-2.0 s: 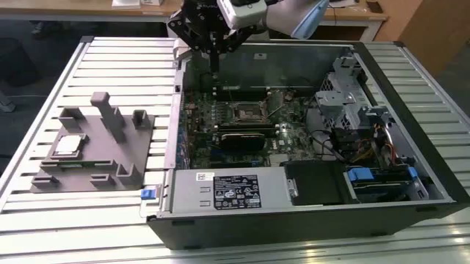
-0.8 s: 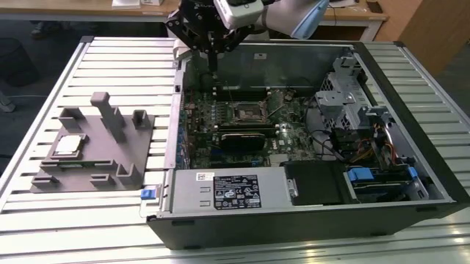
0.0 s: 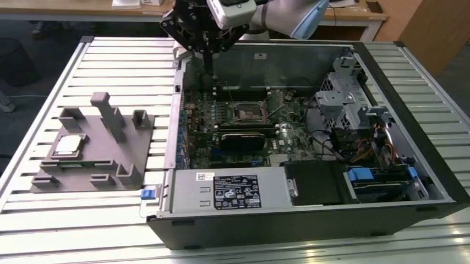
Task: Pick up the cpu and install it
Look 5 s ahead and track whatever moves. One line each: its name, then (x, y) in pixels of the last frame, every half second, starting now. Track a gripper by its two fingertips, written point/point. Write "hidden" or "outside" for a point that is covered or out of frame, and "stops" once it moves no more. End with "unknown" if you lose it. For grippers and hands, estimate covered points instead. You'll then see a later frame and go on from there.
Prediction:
gripper: (210, 78)/(210, 78) (207, 78)/(207, 78) (205, 78)/(205, 78) (203, 79)/(202, 79) (200, 79)/(200, 79) (199, 79)/(198, 79) (197, 79)/(197, 79) (195, 79)/(195, 79) (194, 79)/(194, 79) stops

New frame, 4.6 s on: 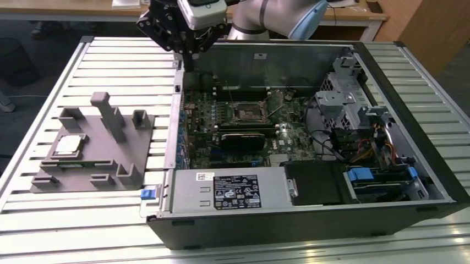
gripper: (192, 79)/(192, 79) (190, 79)/(190, 79) (189, 79)/(189, 79) (187, 79)/(187, 79) (186, 79)/(186, 79) (184, 79)/(184, 79) (183, 80)/(183, 80) (180, 80)/(180, 80) (176, 80)/(176, 80) (173, 80)/(173, 80) (170, 80)/(170, 80)

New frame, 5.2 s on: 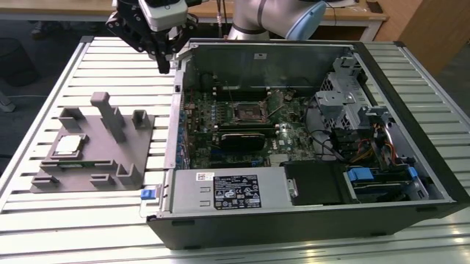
gripper: (168, 80)/(168, 80) (166, 80)/(166, 80) (164, 81)/(164, 80) (162, 81)/(162, 81) (160, 81)/(160, 81) (158, 81)/(158, 81) (156, 81)/(156, 81) (154, 81)/(154, 81) (152, 81)/(152, 81) (150, 81)/(149, 81) (147, 81)/(147, 81)

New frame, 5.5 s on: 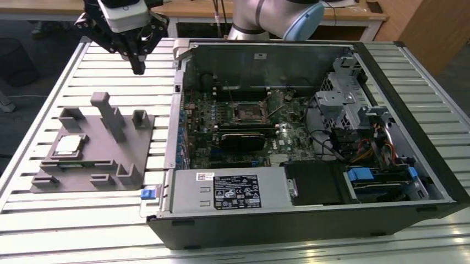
gripper: (145, 81)/(145, 81) (143, 82)/(142, 82) (140, 82)/(140, 82) (137, 82)/(137, 82) (134, 82)/(133, 82) (130, 82)/(129, 82) (126, 82)/(126, 82) (122, 82)/(122, 82) (118, 82)/(118, 82) (115, 82)/(114, 82) (111, 83)/(110, 83)

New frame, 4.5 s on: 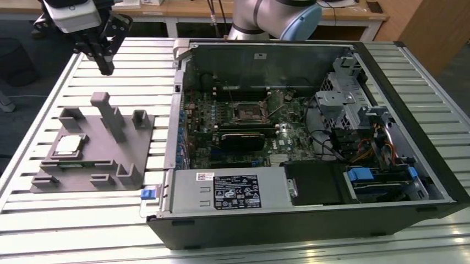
gripper: (115, 82)/(114, 82) (111, 83)/(110, 83) (107, 83)/(107, 83) (103, 83)/(103, 83) (98, 83)/(98, 83) (94, 83)/(94, 83) (90, 84)/(90, 84) (85, 84)/(84, 84) (77, 84)/(77, 84) (71, 84)/(71, 84) (67, 85)/(67, 85)

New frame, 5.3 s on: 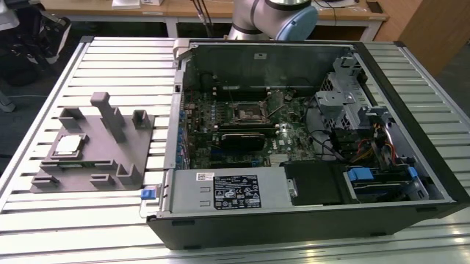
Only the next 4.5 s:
gripper: (65, 85)/(65, 85) (61, 85)/(61, 85) (57, 85)/(57, 85) (52, 86)/(52, 86) (47, 87)/(47, 87) (43, 89)/(43, 89) (43, 90)/(42, 90) (42, 93)/(42, 92) stops

